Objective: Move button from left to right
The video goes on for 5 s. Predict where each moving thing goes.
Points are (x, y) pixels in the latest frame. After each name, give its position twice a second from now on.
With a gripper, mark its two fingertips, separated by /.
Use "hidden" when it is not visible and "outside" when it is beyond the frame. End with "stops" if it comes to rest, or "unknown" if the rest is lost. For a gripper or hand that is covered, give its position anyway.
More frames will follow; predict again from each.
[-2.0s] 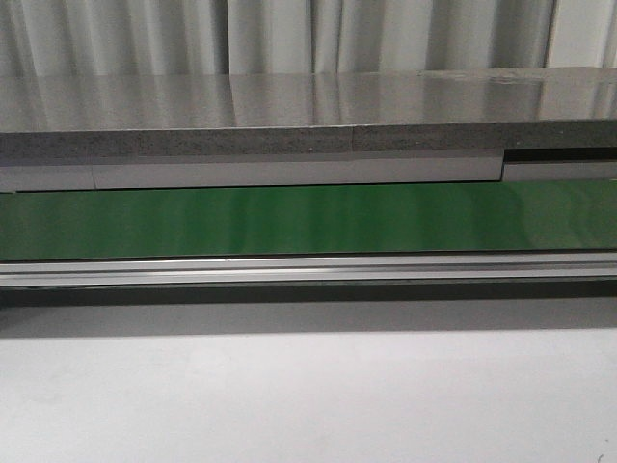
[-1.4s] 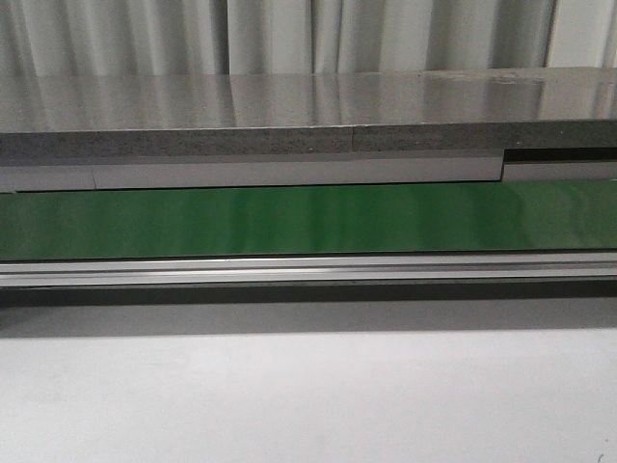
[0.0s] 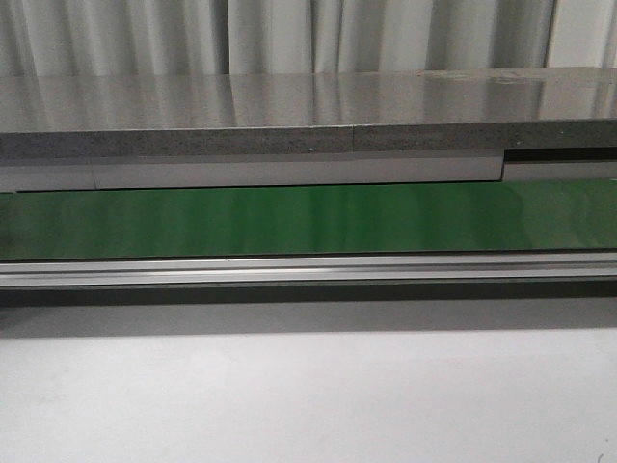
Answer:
black push button with yellow cap: hidden hidden (6, 213) (36, 216) (81, 215) (123, 214) (168, 213) (211, 212) (247, 211) (283, 211) (321, 209)

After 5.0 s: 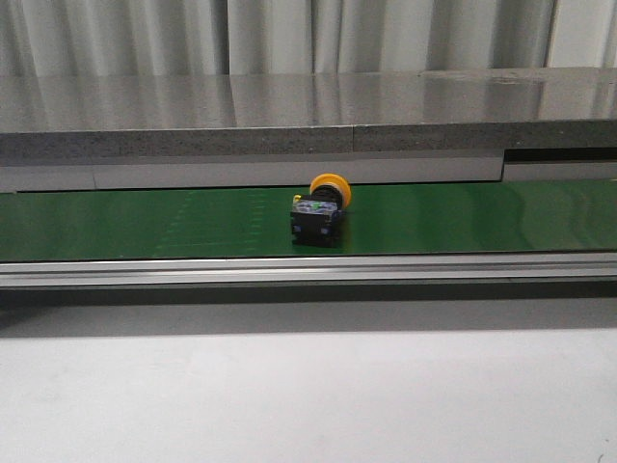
black push button with yellow cap: (321, 209) (360, 208) (399, 208) (438, 207) (469, 200) (491, 173) hidden hidden hidden hidden hidden
robot's right gripper: outside (599, 61)/outside (453, 118)/(526, 134) (412, 188)/(476, 192) (417, 222)/(475, 221) (470, 148)/(512, 148) outside outside outside outside outside

